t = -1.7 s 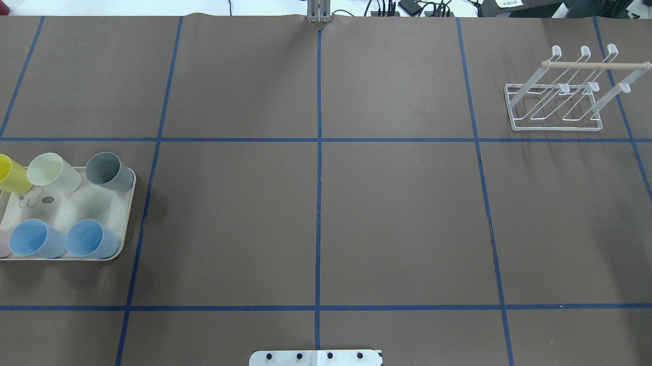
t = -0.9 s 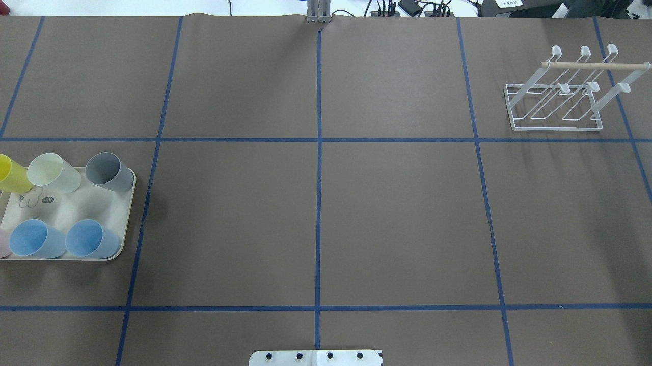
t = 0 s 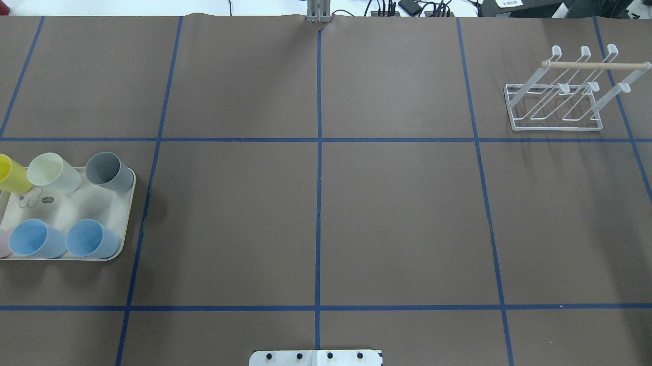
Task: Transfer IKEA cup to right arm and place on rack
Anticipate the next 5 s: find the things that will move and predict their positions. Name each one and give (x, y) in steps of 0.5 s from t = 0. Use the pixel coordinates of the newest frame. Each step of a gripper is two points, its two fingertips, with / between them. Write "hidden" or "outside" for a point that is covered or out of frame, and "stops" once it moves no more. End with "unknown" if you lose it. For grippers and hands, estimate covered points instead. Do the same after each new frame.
pink cup: (3, 243) (3, 243) (3, 243) (3, 243) (3, 243) (3, 243) (3, 243) (3, 243) (3, 243) (3, 239) (3, 230)

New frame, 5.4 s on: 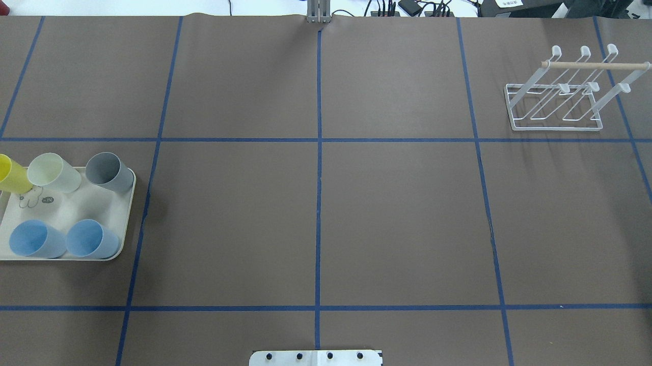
pink cup: hidden (38, 108) (162, 86) (238, 89) (259, 76) (275, 59) (271, 44) (238, 50) (235, 48) (253, 56) (271, 67)
robot's left gripper: outside (11, 109)/(12, 109) (146, 94)/(147, 93) (237, 107)/(238, 107) (259, 90)/(260, 89) (266, 74)/(267, 73) (267, 59)/(267, 58) (232, 72)/(232, 71) (232, 71)/(232, 70) (249, 79)/(248, 77) (268, 92)/(267, 90)
robot's right gripper: outside outside (643, 96)/outside (537, 44)/(568, 52) (383, 53)/(412, 79) (304, 66)/(329, 106) (291, 64)/(310, 111) (290, 50)/(305, 102) (285, 46)/(299, 99) stops

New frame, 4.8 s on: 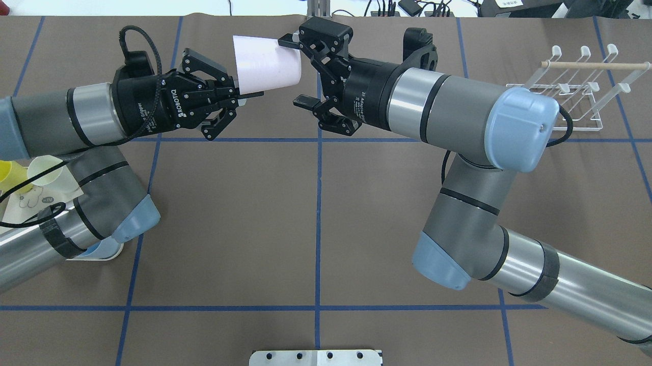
pink cup: (267, 64) (275, 71) (273, 72) (272, 73) (273, 73) (281, 70) (341, 63) (425, 49) (520, 43) (558, 64) (581, 78)
robot's left gripper: (262, 88)/(262, 86) (270, 95)/(270, 93) (274, 98)/(274, 96) (275, 99)/(275, 95) (274, 113)/(269, 79) (263, 123)/(257, 71) (255, 124)/(248, 75) (252, 124)/(247, 78) stops
robot's right gripper: (283, 43)/(296, 98) (284, 42)/(297, 95) (286, 39)/(296, 85) (286, 38)/(294, 81) (286, 41)/(293, 79) (293, 37)/(300, 76) (344, 34)/(351, 68) (434, 10)/(449, 34) (523, 13)/(547, 24) (571, 43)/(600, 46) (575, 52)/(604, 55)

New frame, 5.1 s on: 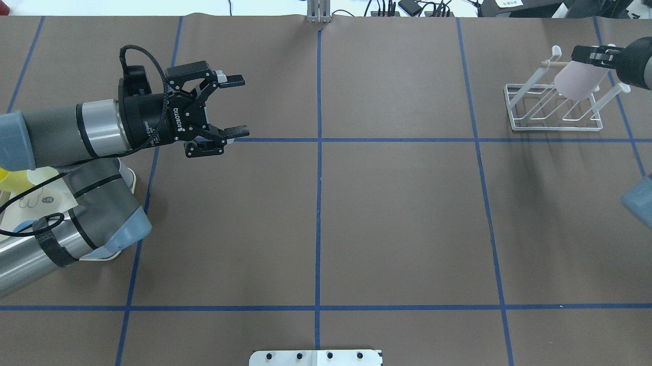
pink cup: (582, 78) (583, 84) (579, 91) (571, 95) (563, 99) (555, 103) stops
robot's left gripper: (249, 128)/(244, 82) (249, 128)/(244, 82) (249, 127)/(244, 82) (248, 127)/(244, 81) (230, 132)/(224, 88) (128, 135)/(128, 114) outside/(25, 130) outside outside outside outside
robot's right gripper: (575, 53)/(605, 56) (577, 59)/(606, 62) (572, 67)/(600, 70) (560, 72)/(595, 76) (548, 69)/(586, 73) (532, 75)/(568, 81) (515, 89)/(550, 95) (501, 98)/(536, 103) stops

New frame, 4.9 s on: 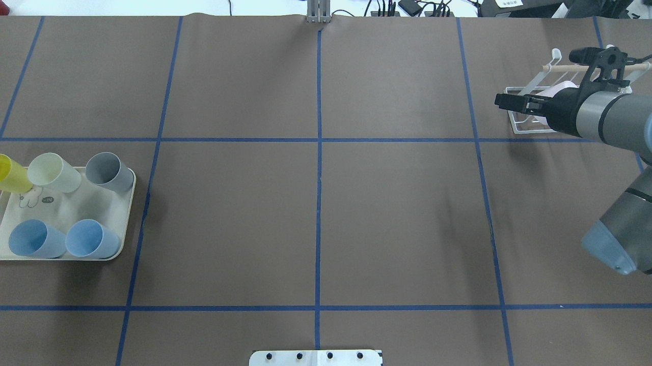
yellow cup: (11, 174) (11, 174) (11, 177) (4, 175) hidden (3, 107) (109, 75) (230, 40) (257, 23) (276, 22) (308, 29)
robot's left gripper: outside outside outside outside outside outside (49, 85)/(49, 84) (225, 63)/(225, 62) (243, 49)/(243, 48) (261, 49)/(261, 48) (286, 61)/(285, 60)
robot's right gripper: (497, 99)/(532, 103) (496, 101)/(531, 104) (491, 103)/(525, 107) (483, 106)/(517, 111) (474, 109)/(508, 115) (429, 112)/(459, 127) (371, 101)/(395, 131) (334, 78)/(351, 126) (327, 50)/(329, 115) (339, 21)/(339, 88) (341, 7)/(342, 73)

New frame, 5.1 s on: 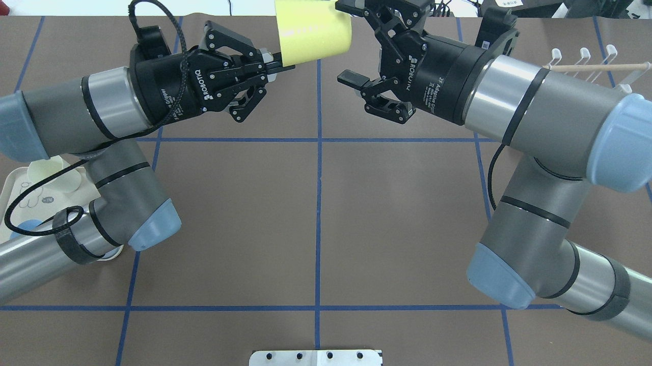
yellow cup: (313, 30) (325, 32) (331, 37) (334, 39) (334, 39) (332, 39) (349, 38) (438, 44) (535, 61) (600, 79) (615, 83)
robot's left gripper: (291, 60)/(291, 59) (305, 59)/(305, 58) (310, 67)/(309, 66) (311, 66)/(311, 65) (312, 66)/(312, 65) (313, 75)/(311, 51) (294, 92)/(288, 34) (264, 93)/(259, 44) (257, 97)/(254, 50) stops
robot's right gripper: (340, 6)/(341, 72) outside/(349, 60) outside/(353, 54) outside/(353, 54) outside/(349, 50) (345, 1)/(347, 44) (355, 1)/(357, 43) (450, 11)/(458, 40) (539, 25)/(562, 34) (591, 55)/(621, 53) (608, 60)/(639, 56)

